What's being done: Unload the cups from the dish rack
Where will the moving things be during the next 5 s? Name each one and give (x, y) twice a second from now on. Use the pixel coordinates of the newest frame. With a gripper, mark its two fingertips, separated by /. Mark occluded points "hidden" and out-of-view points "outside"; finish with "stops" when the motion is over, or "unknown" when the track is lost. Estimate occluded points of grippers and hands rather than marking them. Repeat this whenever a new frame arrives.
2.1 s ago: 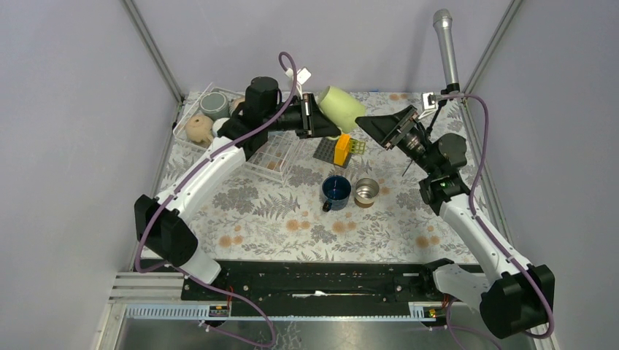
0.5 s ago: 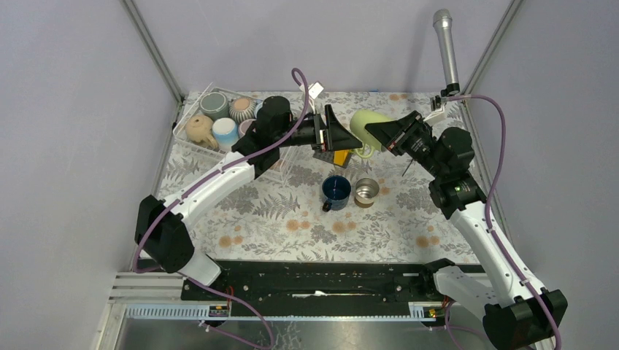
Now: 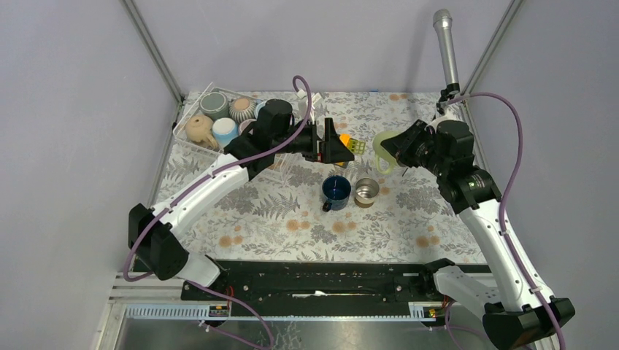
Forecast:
light green mug: (390, 149) (417, 177) (406, 185) (398, 188) stops
robot's left gripper: (337, 154)/(354, 157) (330, 152)/(350, 156) (323, 150)/(344, 155) (320, 149)/(342, 155) (320, 149)/(342, 155) (321, 150)/(343, 156) (321, 150)/(343, 156) (309, 142)/(333, 147) (255, 129)/(283, 122) (216, 129)/(241, 115) (206, 123)/(229, 109)
robot's right gripper: (383, 142)/(385, 143) (404, 169)/(407, 170) (394, 179)/(397, 180) (384, 185)/(387, 186) (383, 189)/(385, 190) (382, 188)/(386, 189) (382, 182)/(389, 184) (377, 165)/(405, 172) (365, 161)/(393, 167) (360, 160)/(387, 165) (358, 158)/(384, 163)

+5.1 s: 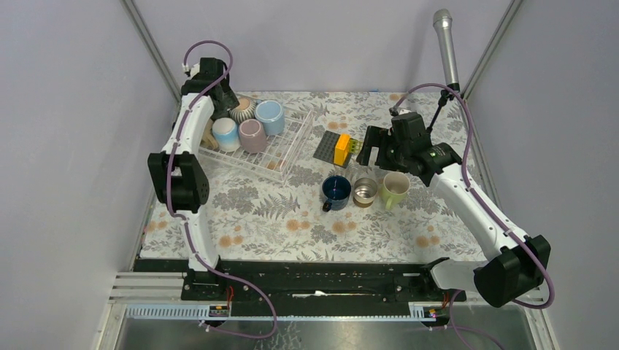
blue and white gradient mug: (225, 134) (226, 136) (226, 136) (229, 137) (232, 138) (233, 139) (232, 139) (230, 133) (226, 123) (237, 115) (267, 118)
robot's left gripper: (205, 122)/(229, 109) (209, 131)/(234, 122) (212, 134)/(236, 126) (214, 134)/(237, 126) (220, 134)/(243, 127) (219, 136)/(244, 129) (220, 136)/(242, 129) (217, 129)/(240, 122) (211, 119)/(235, 112) (216, 111)/(241, 102) (252, 114)/(276, 104)
robot's right gripper: (358, 159)/(384, 163) (358, 159)/(384, 163) (357, 160)/(384, 164) (357, 161)/(383, 165) (356, 162)/(383, 166) (357, 163)/(383, 167) (357, 163)/(383, 167) (356, 163)/(382, 167) (355, 161)/(381, 165) (344, 149)/(368, 154) (325, 139)/(344, 143)

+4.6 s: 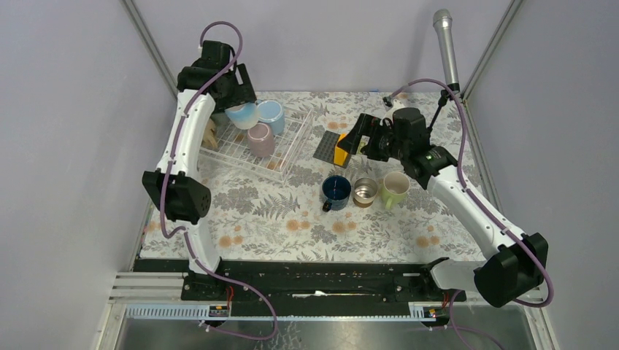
blue and white gradient mug: (242, 114) (276, 120) (301, 126) (308, 125) (313, 124) (318, 125) (324, 125) (333, 123) (355, 138) (395, 172) (423, 197)
robot's left gripper: (227, 110)/(252, 101) (262, 117)/(284, 106) (287, 124)/(306, 110) (298, 125)/(314, 109) (308, 126)/(318, 107) (313, 127)/(320, 106) (320, 132)/(326, 111) (323, 124)/(323, 103) (313, 120)/(317, 102) (307, 128)/(319, 116) (310, 137)/(326, 131)
robot's right gripper: (338, 144)/(360, 149) (320, 139)/(337, 143) (315, 134)/(328, 139) (314, 124)/(322, 129) (316, 120)/(319, 123) (317, 121)/(318, 121) (322, 125)/(323, 125) (331, 121)/(331, 121) (349, 133)/(350, 134) (385, 161)/(387, 162) (408, 192)/(410, 193)

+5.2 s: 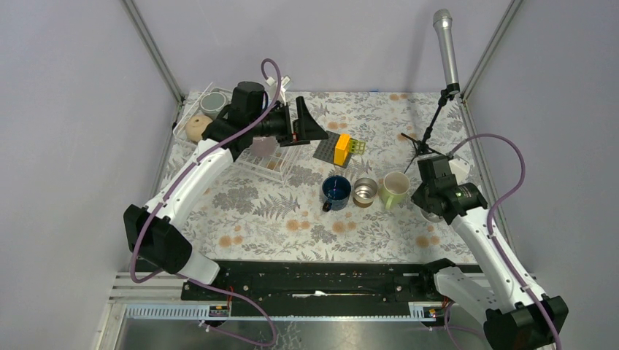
robot's left gripper: (311, 141)/(328, 135) (313, 144)/(331, 139) (314, 144)/(331, 140) (313, 144)/(331, 140) (313, 144)/(331, 140) (310, 142)/(329, 139) (279, 128)/(306, 124) (244, 129)/(272, 127) (242, 134)/(268, 133) stops
robot's right gripper: (419, 199)/(420, 200) (419, 191)/(420, 192) (417, 189)/(418, 191) (415, 189)/(416, 190) (413, 177)/(420, 184) (413, 163)/(432, 184) (386, 163)/(410, 178) (373, 157)/(396, 170) (368, 155)/(391, 168) stops

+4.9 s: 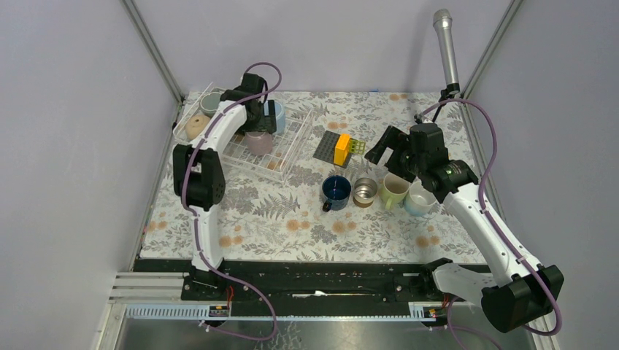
mauve pink mug: (258, 139) (258, 141) (257, 144) (260, 135) (280, 128) (313, 125) (330, 125) (339, 126) (342, 127) (346, 126) (361, 141)
robot's left gripper: (245, 135)/(270, 133) (247, 136)/(270, 134) (245, 139)/(269, 138) (246, 129)/(272, 127) (266, 123)/(291, 117) (305, 122)/(324, 111) (325, 125)/(339, 112) (337, 125)/(346, 110) (340, 127)/(348, 111) (335, 122)/(340, 106) (322, 115)/(330, 102)
robot's right gripper: (366, 155)/(390, 167) (366, 155)/(390, 167) (363, 156)/(387, 167) (356, 149)/(377, 159) (343, 137)/(361, 144) (334, 131)/(346, 136) (336, 124)/(341, 128) (339, 122)/(339, 122) (340, 123)/(340, 123) (344, 123)/(344, 123) (352, 134)/(353, 135)

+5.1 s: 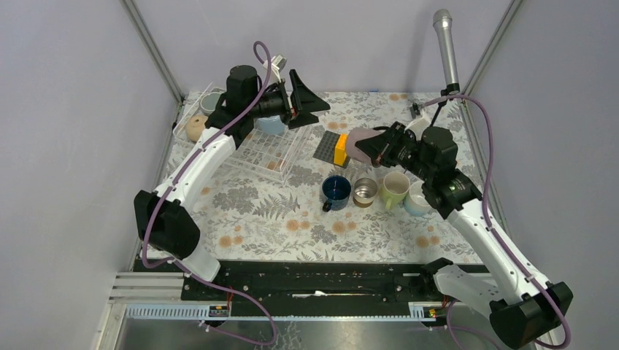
mauve pink mug: (366, 145) (364, 176) (361, 211) (353, 219) (348, 219) stops
robot's left gripper: (319, 118)/(329, 105) (312, 127)/(327, 116) (310, 129)/(326, 120) (309, 128)/(326, 120) (309, 128)/(325, 120) (307, 129)/(325, 122) (296, 127)/(315, 119) (266, 112)/(292, 103) (228, 121)/(254, 110) (202, 141)/(224, 127) (203, 141)/(216, 133)
robot's right gripper: (358, 142)/(359, 143) (360, 189)/(362, 189) (347, 216)/(349, 216) (340, 227)/(342, 227) (333, 224)/(334, 223) (327, 223)/(336, 221) (319, 212)/(345, 208) (322, 181)/(349, 180) (319, 181)/(345, 179) stops

